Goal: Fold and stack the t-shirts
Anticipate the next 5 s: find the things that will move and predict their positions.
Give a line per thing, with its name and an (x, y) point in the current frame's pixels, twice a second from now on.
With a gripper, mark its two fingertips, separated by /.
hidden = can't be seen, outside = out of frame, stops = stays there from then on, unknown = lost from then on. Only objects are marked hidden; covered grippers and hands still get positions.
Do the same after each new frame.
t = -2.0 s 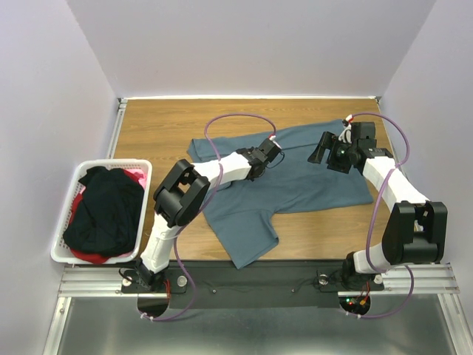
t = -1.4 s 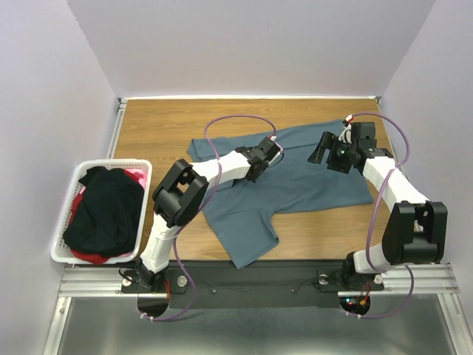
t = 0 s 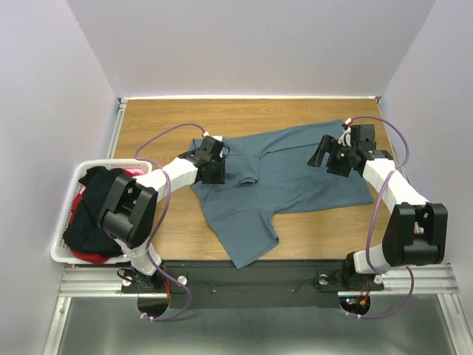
robot's left gripper: (215, 181)/(223, 181) (213, 187)/(221, 187) (216, 186)/(218, 186) (216, 187)/(220, 187) (218, 187)/(220, 187) (220, 186)/(220, 186) (220, 185)/(220, 185) (219, 191)/(219, 191) (219, 199)/(219, 199) (212, 196)/(224, 196) (219, 169)/(227, 169)
robot's right gripper: (308, 163)/(326, 170) (308, 164)/(326, 171) (308, 164)/(326, 171) (308, 164)/(326, 171) (308, 164)/(326, 171) (308, 164)/(326, 171) (309, 164)/(326, 170) (309, 165)/(326, 172) (309, 165)/(326, 172) (300, 165)/(315, 171) (257, 174)/(268, 179)

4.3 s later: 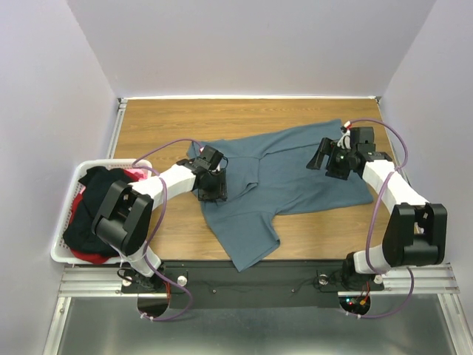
robot's left gripper: (213, 200)/(226, 200) (217, 172)/(225, 171) (216, 170)/(223, 170) (215, 171)/(222, 171) (215, 172)/(222, 172) (215, 172)/(222, 172) (215, 172)/(222, 172) (216, 175)/(227, 176) (217, 192)/(229, 193) (218, 192)/(226, 193) (216, 194)/(220, 194)
robot's right gripper: (307, 166)/(324, 173) (272, 169)/(285, 174) (250, 174)/(261, 179) (248, 175)/(257, 180) (252, 177)/(254, 178) (259, 171)/(259, 172) (257, 176)/(261, 176) (261, 175)/(266, 176) (261, 178)/(267, 178) (261, 177)/(267, 177) (266, 182)/(268, 182)

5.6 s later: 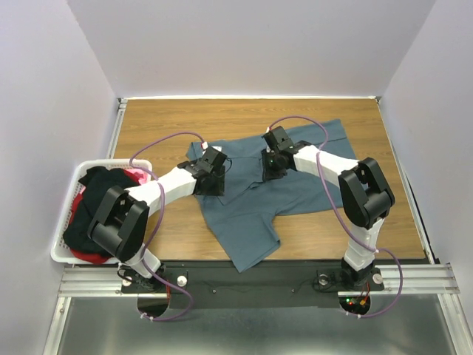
blue-grey t-shirt: (271, 184) (271, 184) (271, 184) (271, 184) (271, 184) (271, 184) (271, 184) (271, 183) (267, 174) (265, 171) (265, 170)
robot's left gripper: (208, 193)/(220, 194) (216, 196)/(224, 196) (221, 199)/(224, 199) (221, 199)/(223, 199) (216, 200)/(223, 200) (201, 143)/(212, 142) (201, 144)/(205, 143) (193, 148)/(196, 147) (195, 134)/(198, 134) (194, 124)/(205, 122) (179, 152)/(194, 148)
robot's right gripper: (264, 178)/(268, 178) (261, 174)/(264, 174) (260, 176)/(264, 175) (263, 180)/(263, 180) (266, 178)/(266, 178) (305, 133)/(311, 135) (323, 127)/(326, 129) (337, 130)/(340, 132) (339, 128)/(341, 131) (339, 124)/(347, 131) (344, 165)/(359, 177)

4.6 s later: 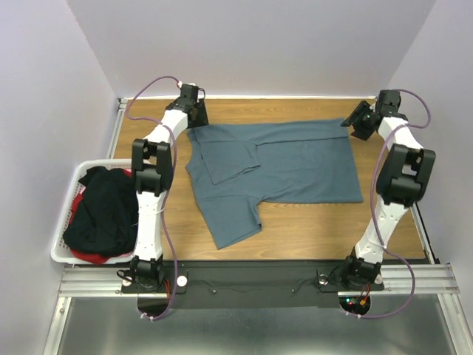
robot's left gripper: (191, 126)/(204, 124) (179, 173)/(194, 169) (184, 193)/(198, 189) (192, 197)/(202, 195) (193, 199)/(197, 198) (193, 199)/(197, 198) (193, 198)/(198, 197) (192, 199)/(200, 197) (194, 197)/(202, 195) (198, 196)/(198, 196) (194, 196)/(194, 196)
robot's right gripper: (341, 125)/(350, 133) (346, 179)/(362, 191) (349, 194)/(363, 205) (351, 194)/(364, 205) (351, 198)/(364, 209) (351, 197)/(362, 207) (354, 197)/(363, 206) (359, 201)/(360, 201) (359, 201)/(359, 201) (359, 200)/(359, 200) (362, 191)/(362, 191)

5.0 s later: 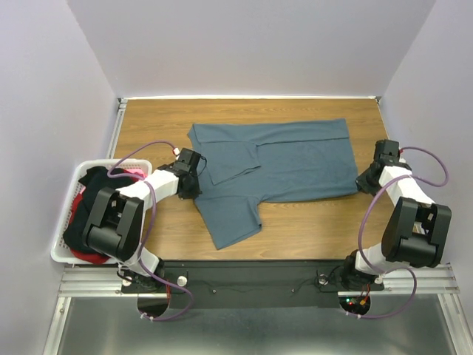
blue-grey t-shirt: (265, 169) (265, 162) (265, 158) (265, 156) (265, 155) (265, 155) (265, 155) (265, 155) (265, 154) (268, 152) (270, 150)
robot's left gripper: (194, 196)/(194, 196) (193, 180)/(193, 180) (193, 174)/(193, 174) (194, 161)/(194, 161) (195, 163)/(195, 163) (195, 164)/(196, 164) (188, 165)/(207, 162) (200, 198)/(216, 197) (207, 201)/(215, 200) (211, 202)/(212, 202) (210, 186)/(210, 186)
robot's right gripper: (363, 190)/(363, 190) (363, 174)/(363, 174) (361, 164)/(361, 164) (358, 160)/(358, 160) (355, 158)/(355, 158) (353, 161)/(353, 162) (330, 145)/(344, 154) (269, 177)/(282, 181) (253, 188)/(262, 190) (253, 191)/(256, 191) (253, 182)/(253, 182)

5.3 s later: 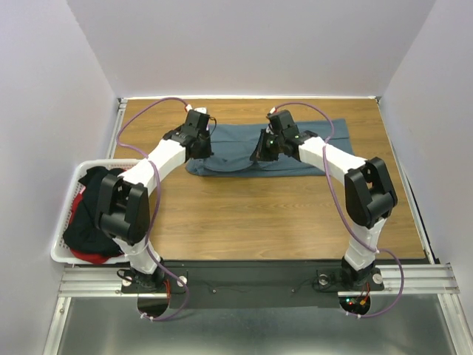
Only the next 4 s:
robot's left gripper: (208, 155)/(208, 155) (216, 130)/(216, 130) (219, 127)/(219, 127) (220, 133)/(220, 133) (202, 121)/(219, 120) (201, 155)/(210, 154) (204, 160)/(209, 159) stops
robot's right gripper: (251, 159)/(251, 159) (258, 140)/(258, 140) (260, 139)/(260, 139) (261, 142)/(263, 143) (255, 130)/(271, 130) (232, 143)/(247, 129) (236, 150)/(250, 136) (241, 142)/(257, 128) (254, 121)/(273, 110)

